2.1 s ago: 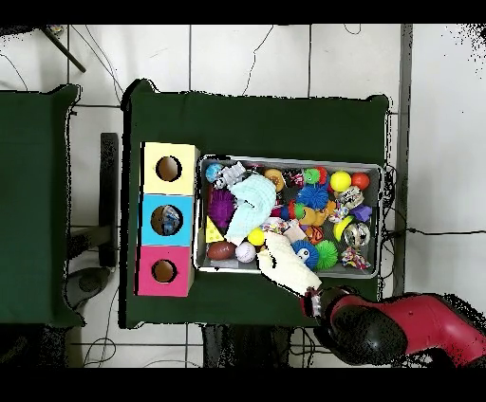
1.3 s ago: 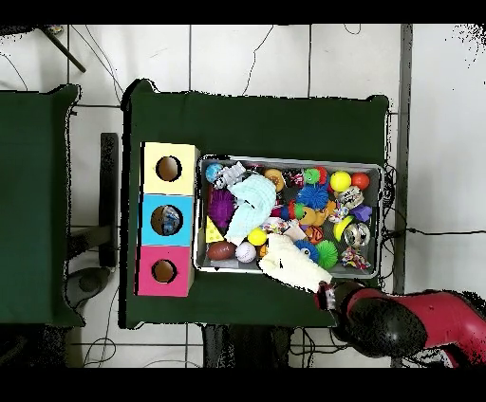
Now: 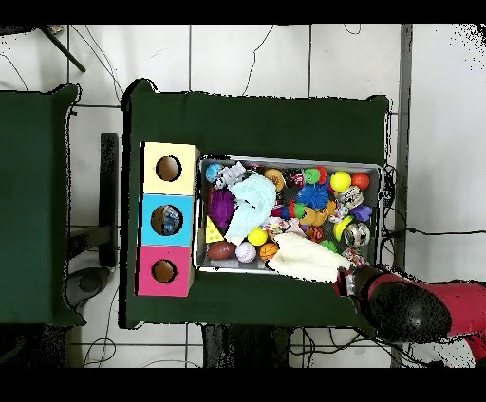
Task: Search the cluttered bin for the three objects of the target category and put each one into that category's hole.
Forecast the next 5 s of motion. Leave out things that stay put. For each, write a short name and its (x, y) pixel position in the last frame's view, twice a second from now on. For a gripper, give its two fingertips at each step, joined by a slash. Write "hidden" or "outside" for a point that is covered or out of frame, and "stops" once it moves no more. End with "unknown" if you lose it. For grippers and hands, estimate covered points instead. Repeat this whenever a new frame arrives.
cream cloth: (307, 258) (317, 255) (316, 255) (313, 255) (309, 256) stops
gripper: (351, 267)/(351, 267) (354, 267)/(354, 267) (354, 267)/(354, 267) (345, 269)/(361, 265) (343, 269)/(358, 265) (319, 269)/(334, 263) (266, 269)/(280, 261) (236, 276)/(250, 269) (235, 284)/(250, 279) (237, 282)/(252, 278) (238, 273)/(253, 269)

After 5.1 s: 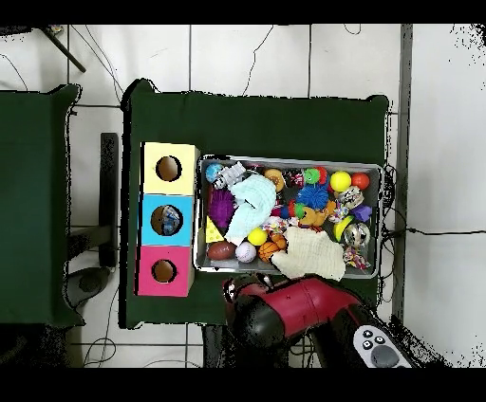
light blue cloth: (252, 205) (252, 205) (252, 205) (252, 204) (253, 201) (254, 198) (255, 197) (255, 196) (255, 196) (257, 201) (265, 211)
gripper: (238, 275)/(253, 271) (239, 257)/(253, 253) (238, 243)/(253, 239) (237, 232)/(251, 228) (231, 225)/(245, 221) (239, 215)/(253, 212) (243, 214)/(256, 212) (248, 210)/(248, 210) (249, 210)/(249, 210) (267, 227)/(267, 227) (299, 251)/(299, 251)

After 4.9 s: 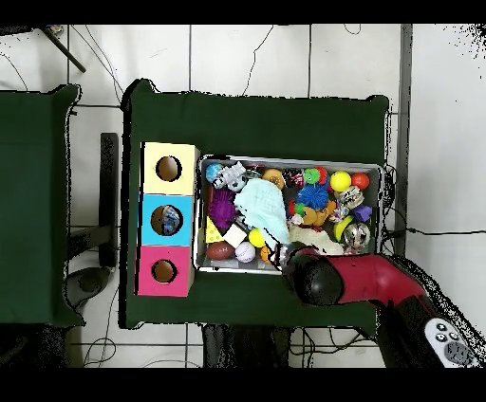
light blue cloth: (264, 210) (277, 219) (289, 226) (299, 234) (299, 240) (292, 242) stops
gripper: (292, 246)/(292, 246) (312, 257)/(312, 257) (322, 261)/(322, 261) (340, 273)/(340, 273) (330, 279)/(330, 279) (298, 294)/(301, 293) (284, 306)/(298, 302) (278, 311)/(293, 307) (241, 315)/(254, 308) (234, 328)/(246, 321) (239, 339)/(251, 332)

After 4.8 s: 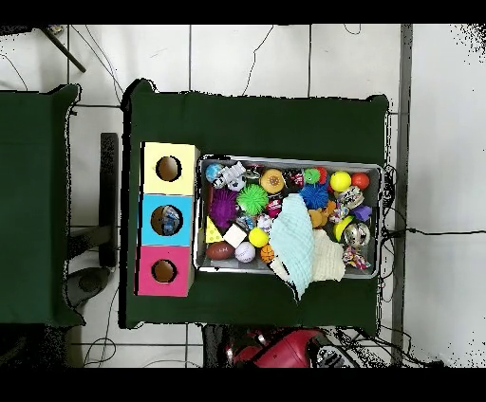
gripper: (238, 338)/(250, 332) (241, 331)/(253, 325) (233, 311)/(246, 305) (233, 303)/(246, 297) (236, 303)/(249, 298) (236, 295)/(249, 291) (232, 288)/(245, 284) (232, 285)/(245, 281) (232, 276)/(245, 272) (232, 270)/(245, 266) (232, 269)/(245, 266)

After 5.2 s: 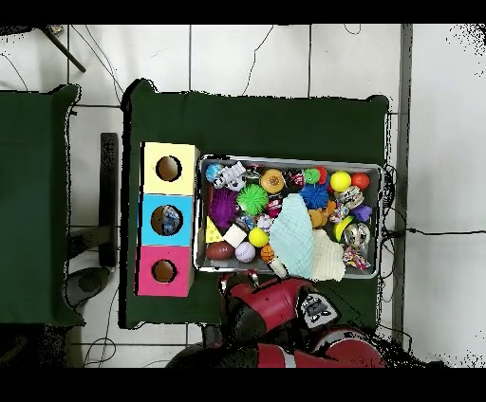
gripper: (232, 270)/(245, 267) (230, 273)/(244, 270) (232, 274)/(245, 272) (231, 275)/(244, 273) (230, 277)/(244, 274) (227, 261)/(241, 257) (227, 241)/(242, 237) (228, 236)/(242, 232) (223, 244)/(237, 240) (223, 249)/(236, 245) (228, 248)/(241, 245)

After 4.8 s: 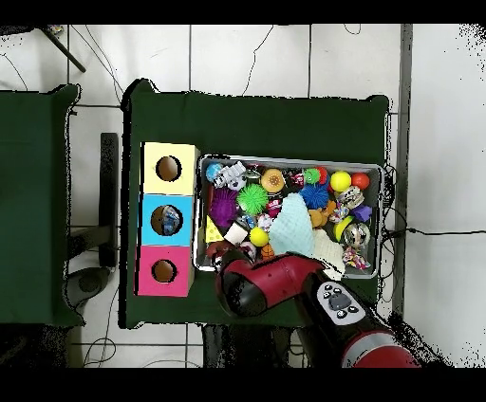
gripper: (225, 248)/(238, 244) (230, 249)/(243, 246) (234, 249)/(248, 247) (232, 244)/(246, 241) (233, 234)/(248, 232) (236, 225)/(250, 223) (238, 217)/(253, 215) (243, 224)/(257, 223) (240, 231)/(253, 230) stops

